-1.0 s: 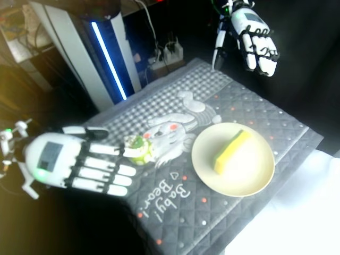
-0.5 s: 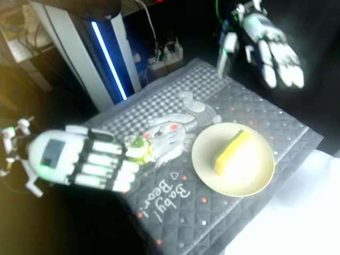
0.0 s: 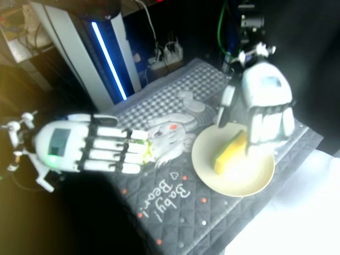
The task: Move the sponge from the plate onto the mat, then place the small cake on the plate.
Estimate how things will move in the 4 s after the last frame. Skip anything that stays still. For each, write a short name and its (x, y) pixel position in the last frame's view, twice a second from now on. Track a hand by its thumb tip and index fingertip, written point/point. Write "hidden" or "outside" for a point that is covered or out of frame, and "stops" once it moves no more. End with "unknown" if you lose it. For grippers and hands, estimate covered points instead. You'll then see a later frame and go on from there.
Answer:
yellow sponge: (233, 152) (224, 148) (222, 104) (208, 94) (205, 95) (203, 93) stops
small green and white cake: (140, 150) (140, 150) (140, 150) (140, 150) (140, 150) (141, 151) hidden hidden (228, 152)
left robot hand: (117, 122)/(148, 135) (117, 123)/(148, 135) (118, 122)/(148, 139) (123, 125)/(154, 144) (132, 134)/(161, 148) (149, 144)/(176, 152) (189, 145)/(215, 149) (224, 142)/(251, 141) (239, 118)/(278, 116)
right robot hand: (220, 127)/(251, 156) (228, 136)/(242, 152) (221, 89)/(235, 102) (207, 80)/(219, 94) (199, 80)/(222, 97) (195, 78)/(221, 96) stops

